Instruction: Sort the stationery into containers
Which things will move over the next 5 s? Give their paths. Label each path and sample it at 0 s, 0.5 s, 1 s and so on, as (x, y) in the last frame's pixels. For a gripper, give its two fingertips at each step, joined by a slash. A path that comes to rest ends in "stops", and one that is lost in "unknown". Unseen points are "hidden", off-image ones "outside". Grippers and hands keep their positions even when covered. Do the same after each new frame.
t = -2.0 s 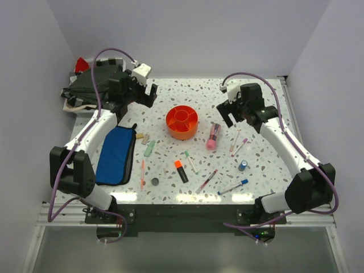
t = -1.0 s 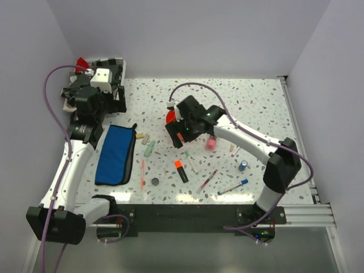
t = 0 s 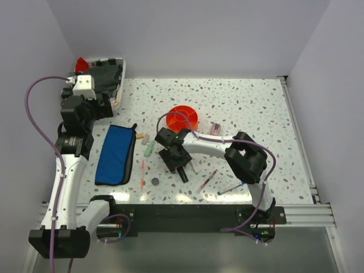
black highlighter with orange cap: (181, 171) (179, 163) (177, 130) (193, 96) (190, 97) (188, 101) (190, 110) (193, 112) stops
robot's left gripper: (83, 102)/(108, 101) (85, 105)/(109, 104) (102, 96)/(124, 100) (121, 89)/(138, 97) (126, 86)/(143, 95) (124, 86)/(142, 96) (126, 86)/(143, 97) (189, 128)/(191, 148) (224, 167)/(226, 181) (234, 180)/(235, 187) (240, 186)/(240, 189)
robot's right gripper: (174, 171)/(183, 165) (178, 166)/(179, 165) (170, 106)/(174, 103) (191, 96)/(196, 94) (188, 92)/(192, 91) (184, 97)/(189, 95) (188, 94)/(200, 90) (256, 77)/(271, 80) (292, 94)/(309, 100) (304, 98)/(322, 106) (304, 102)/(322, 109)

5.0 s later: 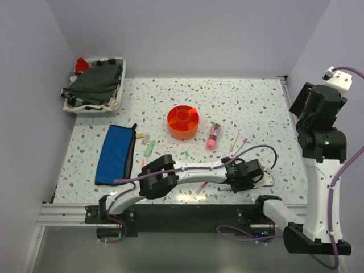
white marker with blue cap: (234, 187) (234, 176) (199, 103) (196, 98) (194, 100) (191, 103) (190, 107) stops
robot's left gripper: (240, 186)/(240, 189) (235, 175)/(235, 178) (201, 100)/(202, 104) (199, 95)/(200, 97) (193, 91)/(194, 93) (191, 96)/(192, 98) (188, 97)/(192, 105) (169, 65)/(175, 77) (150, 81)/(160, 97) (148, 88)/(158, 103) (151, 92)/(160, 106)
robot's right gripper: (304, 102)/(322, 109) (305, 99)/(324, 107) (275, 98)/(292, 101) (265, 97)/(280, 99) (262, 98)/(277, 100) (259, 98)/(273, 100) (257, 98)/(271, 99) (241, 134)/(249, 120) (240, 145)/(243, 137) (233, 141)/(240, 142) (237, 144)/(244, 146)

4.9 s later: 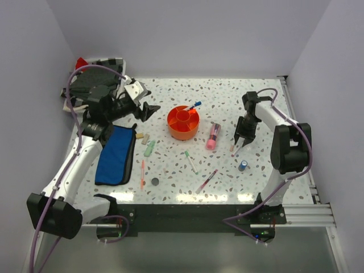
white marker with pink cap: (239, 147) (239, 147) (241, 146) (243, 125) (202, 100) (190, 95) (184, 97) (186, 104) (191, 113) stops
robot's left gripper: (151, 92)/(160, 106) (154, 90)/(162, 103) (154, 90)/(163, 103) (153, 89)/(162, 102) (140, 91)/(155, 106) (133, 94)/(149, 106) (132, 98)/(149, 109) (132, 97)/(148, 109) (130, 93)/(147, 104) (133, 92)/(150, 103) (134, 96)/(150, 108)
robot's right gripper: (236, 143)/(243, 146) (240, 142)/(246, 145) (240, 145)/(243, 146) (244, 128)/(245, 128) (202, 98)/(203, 98) (190, 89)/(190, 89) (182, 96)/(182, 95) (180, 98)/(184, 95) (189, 91)/(196, 88) (223, 104)/(229, 105) (233, 133)/(241, 136)

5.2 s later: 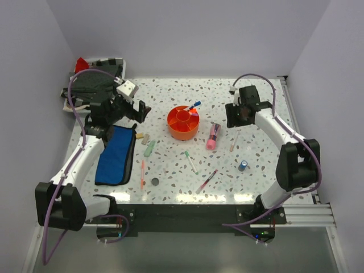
white marker with peach cap: (234, 140) (234, 140) (234, 140) (235, 140) hidden (230, 149) stops
white marker with green cap: (191, 162) (191, 162) (191, 162) (191, 162) (191, 162) (191, 162) (191, 162) (191, 162) (189, 153) (183, 128) (180, 98)
robot's left gripper: (134, 96)/(150, 107) (134, 98)/(150, 110) (134, 99)/(150, 110) (138, 99)/(153, 112) (144, 95)/(157, 111) (140, 98)/(155, 113) (114, 103)/(134, 111) (111, 107)/(132, 115) (113, 109)/(134, 116) (122, 100)/(141, 110) (130, 86)/(147, 97)
robot's right gripper: (228, 126)/(237, 124) (229, 137)/(237, 137) (230, 142)/(237, 141) (233, 141)/(237, 139) (232, 155)/(235, 149) (210, 134)/(218, 126) (186, 158)/(194, 153) (183, 159)/(191, 155) (189, 157)/(190, 157) (181, 109)/(181, 109) (179, 98)/(180, 98)

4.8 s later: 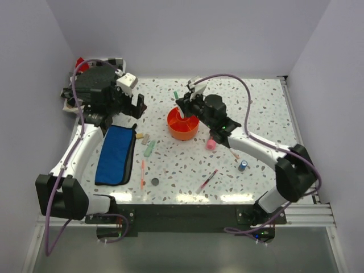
white marker with green cap: (179, 105) (181, 91) (180, 98) (180, 100) (182, 106) (180, 108) hidden (180, 108) stops
robot's left gripper: (129, 96)/(146, 106) (137, 87)/(153, 98) (153, 79)/(167, 90) (158, 81)/(171, 90) (159, 80)/(172, 90) (158, 77)/(171, 87) (191, 79)/(191, 103) (227, 133)/(214, 147) (230, 141)/(222, 149) (236, 145)/(231, 152) (237, 148)/(231, 154)
robot's right gripper: (178, 100)/(178, 99) (180, 85)/(181, 85) (178, 93)/(179, 93) (179, 97)/(179, 96) (181, 104)/(182, 104) (181, 97)/(188, 94) (236, 71)/(251, 72) (264, 110)/(280, 115) (262, 121)/(277, 125) (261, 123)/(276, 128) (260, 126)/(274, 132)

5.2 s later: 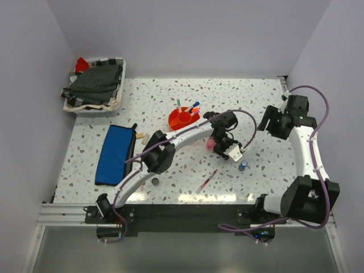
white marker with peach cap: hidden hidden hidden hidden hidden hidden (199, 95) (192, 98) (187, 98) (188, 92) (188, 90)
robot's left gripper: (233, 154)/(226, 161) (231, 157)/(225, 163) (229, 159)/(223, 163) (226, 161)/(224, 162) (231, 149)/(230, 151) (231, 104)/(230, 106) (193, 89)/(193, 91) (190, 99)/(190, 100) (190, 90)/(190, 91) (190, 82)/(190, 83) (191, 86)/(191, 87)
robot's right gripper: (258, 128)/(272, 134) (256, 132)/(269, 137) (254, 133)/(265, 139) (258, 115)/(269, 121) (260, 112)/(269, 118) (263, 108)/(271, 113) (263, 112)/(271, 115) (264, 115)/(273, 118) (263, 118)/(273, 120) (262, 119)/(270, 121) (267, 115)/(276, 116)

